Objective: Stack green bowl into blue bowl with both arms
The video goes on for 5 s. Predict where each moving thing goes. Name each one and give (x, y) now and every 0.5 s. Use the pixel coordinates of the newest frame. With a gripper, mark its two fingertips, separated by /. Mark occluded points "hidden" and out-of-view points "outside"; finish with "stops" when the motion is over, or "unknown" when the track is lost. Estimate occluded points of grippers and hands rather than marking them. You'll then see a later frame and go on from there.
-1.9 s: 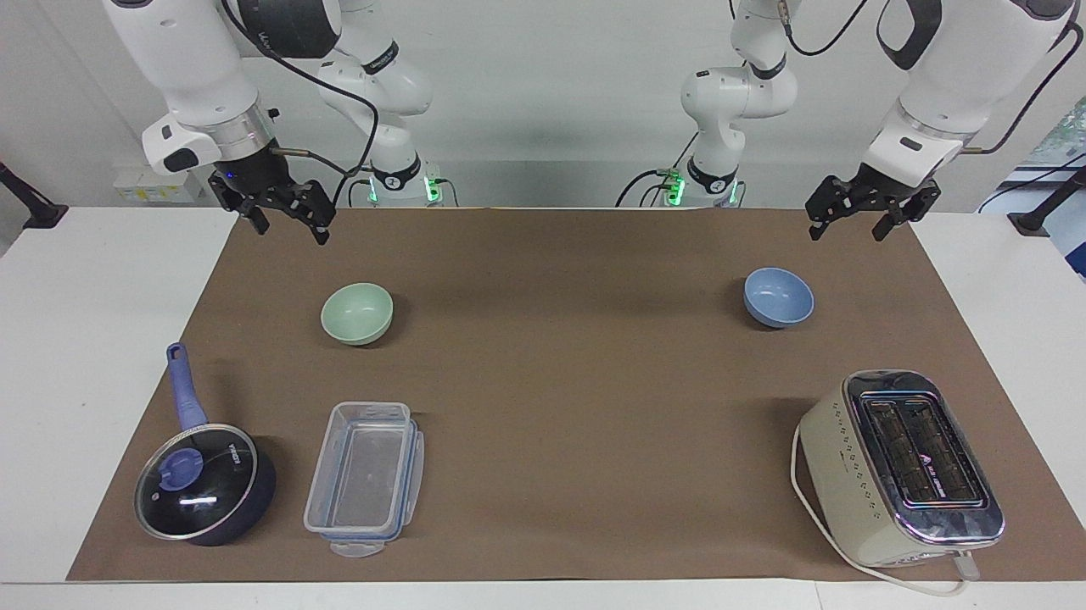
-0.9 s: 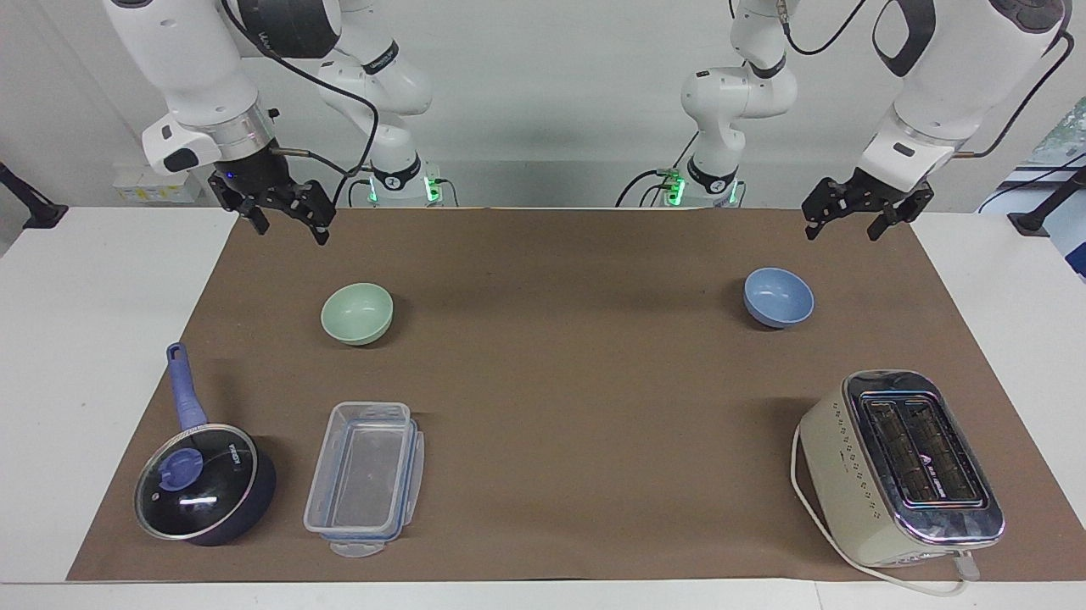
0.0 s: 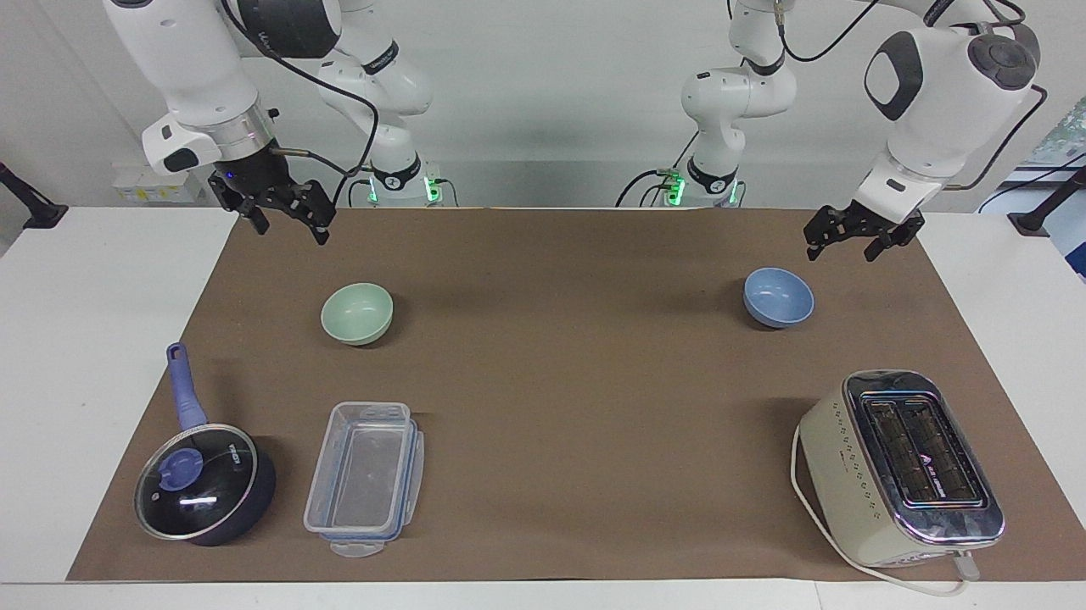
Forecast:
blue bowl: (779, 297) (779, 297) (779, 297) (779, 297) (771, 293) (776, 289) (792, 281) (751, 283) (662, 290) (603, 288) (589, 289)
robot's left gripper: (816, 265)/(868, 265) (810, 281)/(856, 281) (795, 291)/(835, 292) (776, 291)/(810, 293) (787, 295)/(791, 295) (807, 292)/(810, 292) (818, 280)/(820, 281) (767, 291)/(770, 292) (685, 298)/(688, 299) (617, 292)/(620, 292) (596, 290)/(620, 289)

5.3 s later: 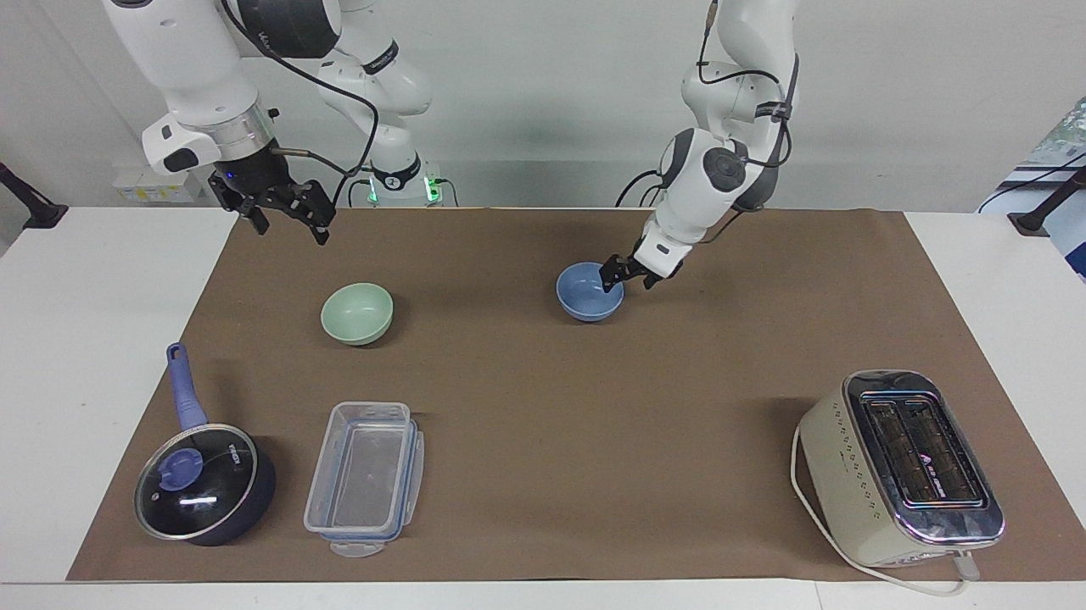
robot's left gripper: (612, 294)/(650, 290) (712, 300)/(755, 299) (770, 282)/(824, 282) (804, 254)/(860, 254) (799, 242)/(855, 241) (807, 235)/(865, 234) stops
robot's right gripper: (266, 230)/(322, 240) (266, 230)/(322, 240) (266, 230)/(322, 240) (266, 230)/(322, 240) (264, 230)/(320, 240) (263, 238)/(319, 245) (276, 282)/(326, 285) (302, 310)/(346, 312) (308, 313)/(349, 314) (309, 316)/(343, 315) (323, 318)/(331, 318)

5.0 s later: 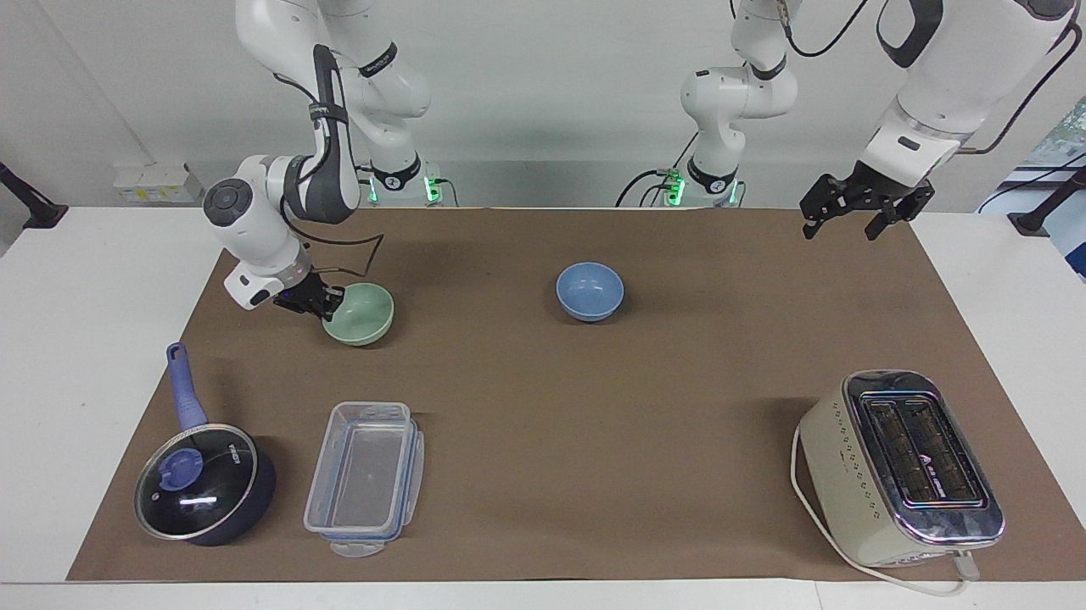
green bowl: (358, 313) (395, 297) (437, 289) (558, 273) (589, 273) (590, 279) stops
robot's right gripper: (324, 318)/(330, 318) (358, 301)/(359, 301) (450, 284)/(452, 284) (521, 276)/(523, 276) (555, 277)/(557, 277) (556, 282)/(557, 282) (557, 285)/(558, 285) (556, 286)/(558, 286) (553, 287)/(561, 287) (535, 286)/(570, 284) (440, 285)/(489, 289)

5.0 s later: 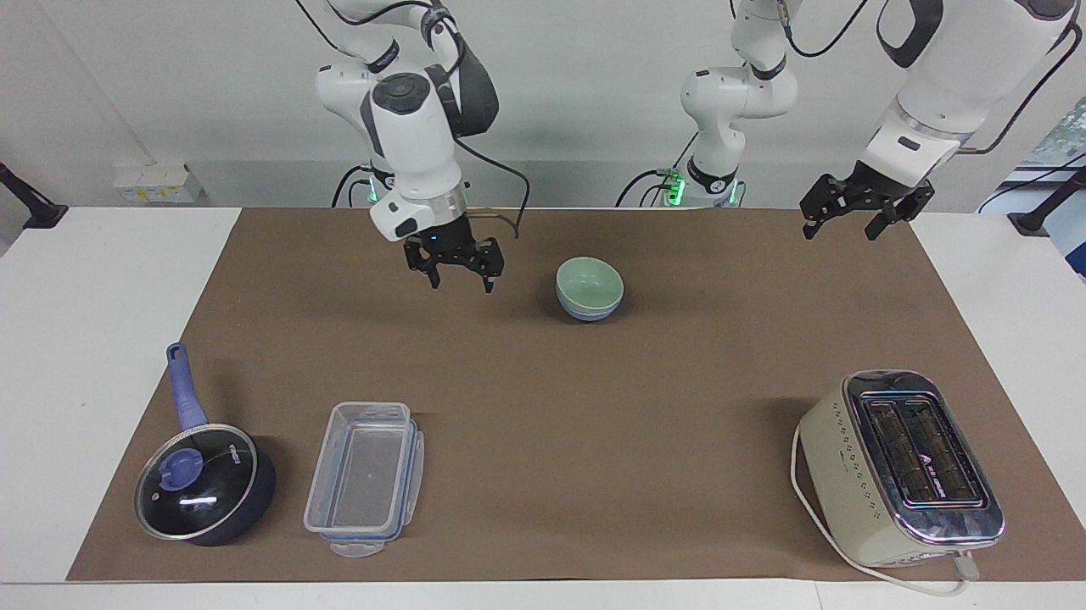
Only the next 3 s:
robot's right gripper: (436, 285)/(485, 290) (381, 277)/(431, 284) (320, 244)/(377, 250) (266, 215)/(326, 223) (266, 213)/(326, 220) (268, 209)/(328, 217) (275, 205)/(335, 212)

